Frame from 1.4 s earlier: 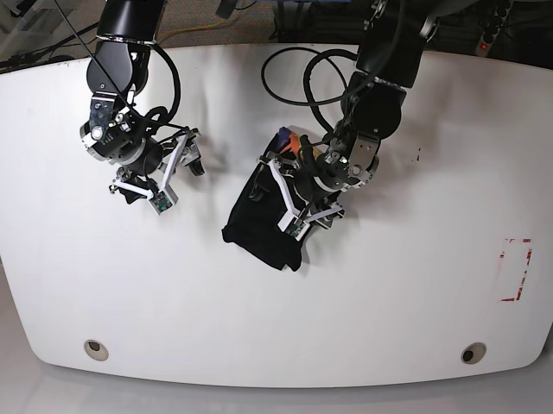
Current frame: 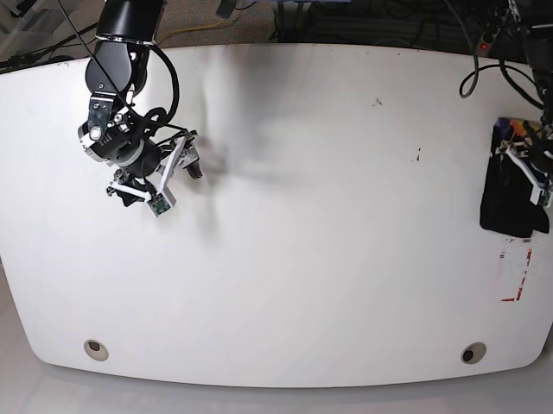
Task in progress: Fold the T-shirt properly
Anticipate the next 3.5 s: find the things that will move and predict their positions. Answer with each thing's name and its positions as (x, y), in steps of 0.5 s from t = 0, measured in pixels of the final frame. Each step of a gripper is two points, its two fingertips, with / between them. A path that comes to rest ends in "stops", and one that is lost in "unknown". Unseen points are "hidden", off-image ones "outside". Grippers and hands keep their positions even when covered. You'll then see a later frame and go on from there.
black T-shirt with colorful print: (517, 178) (528, 162) (540, 146) stops
robot's left gripper: (532, 186)/(502, 178) outside/(536, 154) (519, 231)/(483, 219) (439, 197)/(399, 189) (419, 106)/(379, 99) (408, 21)/(369, 12) outside outside
robot's right gripper: (194, 179)/(161, 197) (194, 177)/(161, 196) (185, 199)/(161, 212) (167, 174)/(142, 183) (152, 114)/(127, 118) (159, 32)/(134, 36) outside (207, 0)/outside

